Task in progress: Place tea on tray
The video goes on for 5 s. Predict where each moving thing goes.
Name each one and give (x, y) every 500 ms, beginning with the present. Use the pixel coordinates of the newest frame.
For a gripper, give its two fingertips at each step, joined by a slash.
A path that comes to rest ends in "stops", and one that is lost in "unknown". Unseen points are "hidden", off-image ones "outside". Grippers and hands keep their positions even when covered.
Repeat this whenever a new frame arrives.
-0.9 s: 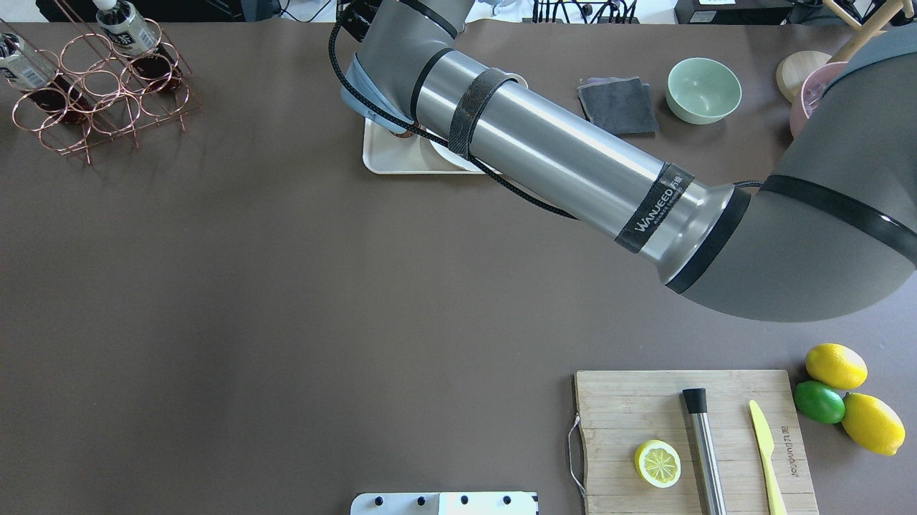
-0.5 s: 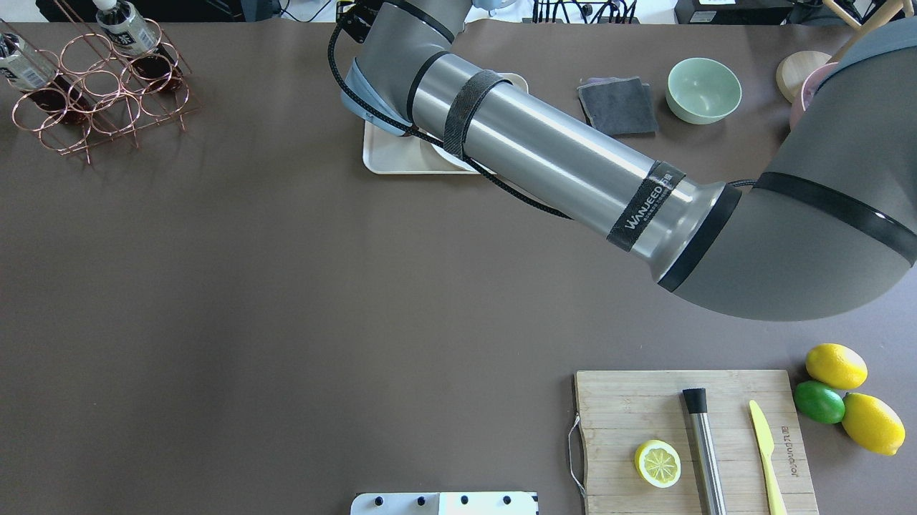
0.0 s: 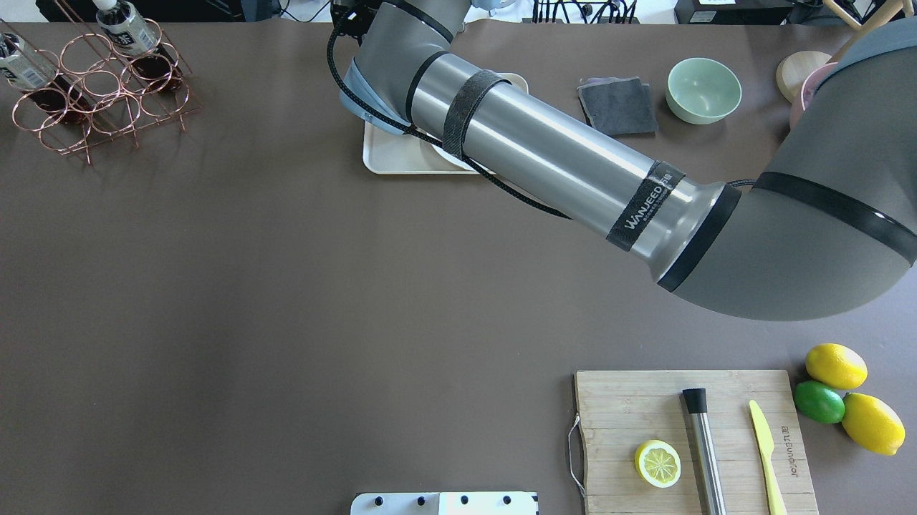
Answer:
robot's right gripper: (348, 35)/(408, 38) outside/(417, 5) (569, 43)/(643, 32) (834, 127)/(905, 111) outside outside outside outside outside outside outside

